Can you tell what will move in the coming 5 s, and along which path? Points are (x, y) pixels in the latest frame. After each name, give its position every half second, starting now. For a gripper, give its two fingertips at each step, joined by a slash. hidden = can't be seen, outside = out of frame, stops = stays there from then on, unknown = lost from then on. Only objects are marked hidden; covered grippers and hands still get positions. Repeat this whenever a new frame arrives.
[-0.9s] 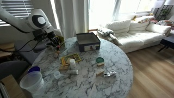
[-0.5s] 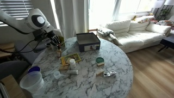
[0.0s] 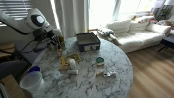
small tan bottle with dark cap: (59, 52) (58, 52) (57, 53) (56, 53) (56, 53) (56, 53) (56, 53) (57, 52) (58, 48) (60, 41) (61, 33)
gripper: (59, 47)/(60, 45) (59, 46)/(59, 45) (57, 47)/(57, 45) (56, 47)/(57, 43) (55, 47)/(55, 43) (55, 47)/(55, 44) (55, 48)/(55, 46) (55, 48)/(55, 46) (58, 43)/(58, 41) (63, 32)/(63, 31) (60, 27)/(59, 26)

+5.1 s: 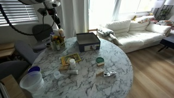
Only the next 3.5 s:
small tan bottle with dark cap: (61, 32) (61, 36) (60, 39) (60, 43) (61, 44) stops
gripper: (60, 27)/(59, 26) (59, 30)/(57, 29) (59, 34)/(58, 34) (59, 37)/(58, 37) (60, 39)/(58, 38) (62, 36)/(58, 35) (63, 32)/(60, 30) (62, 28)/(58, 26)

